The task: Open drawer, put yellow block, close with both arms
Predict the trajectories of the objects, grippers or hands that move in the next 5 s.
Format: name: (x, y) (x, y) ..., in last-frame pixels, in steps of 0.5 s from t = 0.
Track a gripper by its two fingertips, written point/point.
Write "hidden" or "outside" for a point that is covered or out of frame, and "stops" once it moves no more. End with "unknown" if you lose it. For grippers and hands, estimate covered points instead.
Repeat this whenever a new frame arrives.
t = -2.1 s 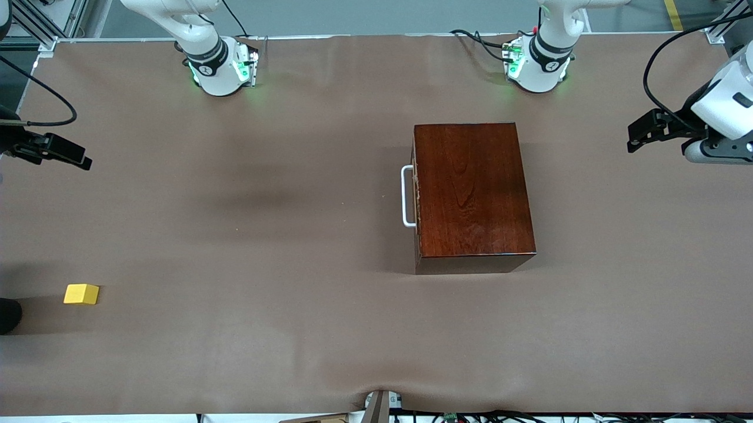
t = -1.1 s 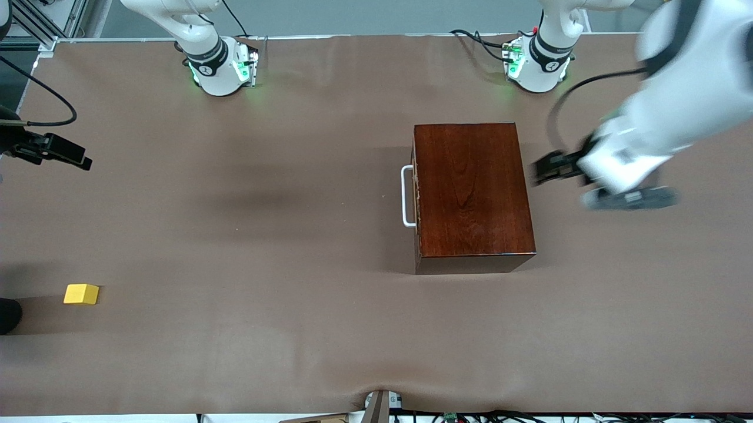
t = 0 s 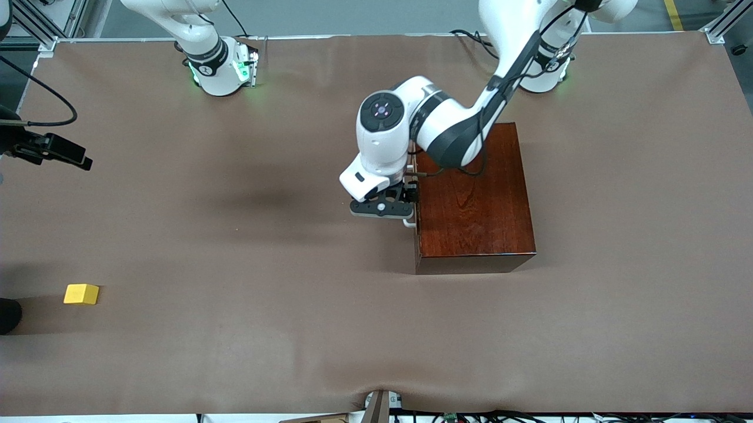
wooden drawer with white handle: (466, 196) (466, 196) (466, 196) (465, 196) (462, 196) (446, 196) (425, 197) (408, 197) (394, 197) stops
robot's left gripper: (368, 203)/(403, 205) (367, 196)/(401, 197) (374, 196)/(407, 194) (373, 195)/(405, 191) (371, 197)/(403, 193) (353, 199)/(385, 195) (333, 197)/(365, 196) (303, 192)/(337, 195) (297, 204)/(333, 206) (401, 267)/(438, 254) (526, 299)/(562, 282)
robot's right gripper: (44, 160)/(88, 165) (44, 160)/(89, 165) (44, 161)/(89, 166) (45, 161)/(89, 166) (45, 161)/(90, 166) (45, 161)/(90, 166) (44, 161)/(89, 166) (24, 174)/(71, 178) outside/(7, 234) outside/(28, 270) (53, 283)/(87, 283)

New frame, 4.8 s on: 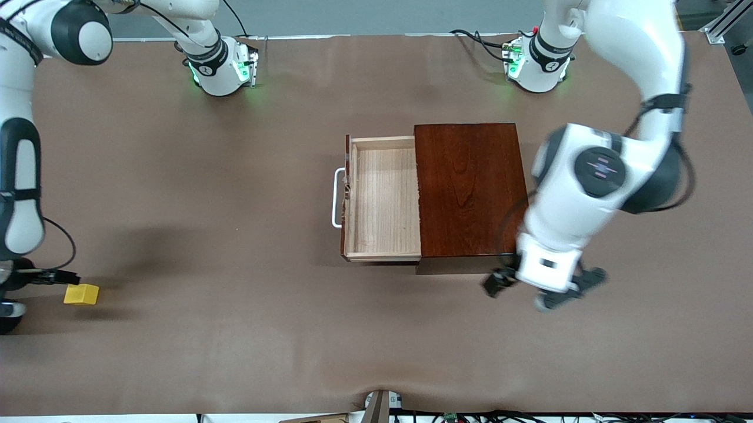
yellow block: (81, 294) (81, 294) (80, 294) (39, 261) (47, 211) (220, 193) (352, 203) (366, 231) (368, 241) stops
robot's left gripper: (491, 294)/(526, 277) (594, 289)/(634, 279) (618, 230)/(663, 226) (619, 183)/(668, 180) (614, 178)/(662, 174) (608, 178)/(655, 174) (560, 189)/(602, 178) (488, 211)/(521, 188) (454, 232)/(469, 197) (454, 241)/(454, 203) (423, 236)/(423, 198)
robot's right gripper: (40, 280)/(75, 281) (61, 290)/(94, 290) (71, 292)/(91, 291) (28, 272)/(52, 270) (29, 200)/(58, 201) (222, 176)/(248, 179) (345, 196)/(369, 197) (355, 225)/(376, 226) (359, 235)/(379, 236) (345, 228)/(380, 230) (252, 208)/(294, 209)

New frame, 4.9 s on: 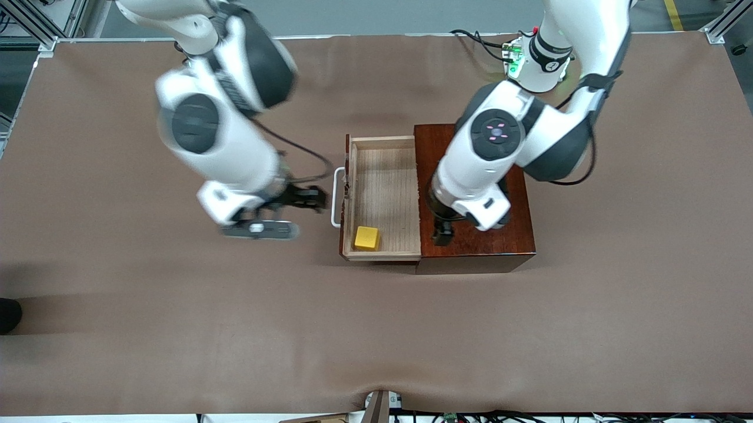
yellow block: (367, 239) (367, 239) (367, 239) (369, 239) (379, 239) (388, 239) (393, 239) hidden hidden hidden hidden
wooden drawer with white handle: (394, 197) (394, 197) (394, 197) (396, 197) (405, 197) (414, 197) (429, 197) (450, 197) (464, 196) stops
robot's left gripper: (435, 237)/(434, 199) (367, 228)/(370, 194) (326, 208)/(333, 178) (334, 205)/(338, 175) (342, 208)/(343, 178) (352, 208)/(353, 177) (370, 208)/(370, 177) (390, 209)/(388, 178) (411, 214)/(406, 182) (410, 213)/(406, 181) (420, 213)/(415, 179)
robot's right gripper: (278, 207)/(319, 209) (122, 214)/(167, 216) (49, 183)/(96, 186) (46, 165)/(92, 166) stops

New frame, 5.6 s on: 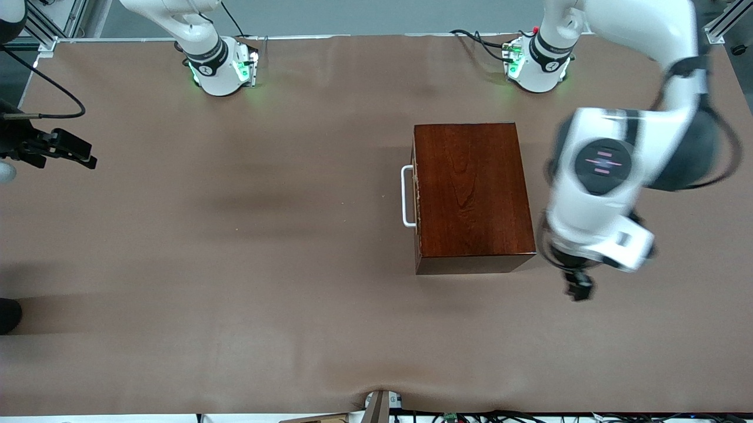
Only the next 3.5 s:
robot's left gripper: (573, 293)/(557, 251) (655, 281)/(645, 236) (656, 223)/(670, 186) (632, 182)/(673, 163) (619, 139)/(670, 141) (627, 134)/(679, 138) stops

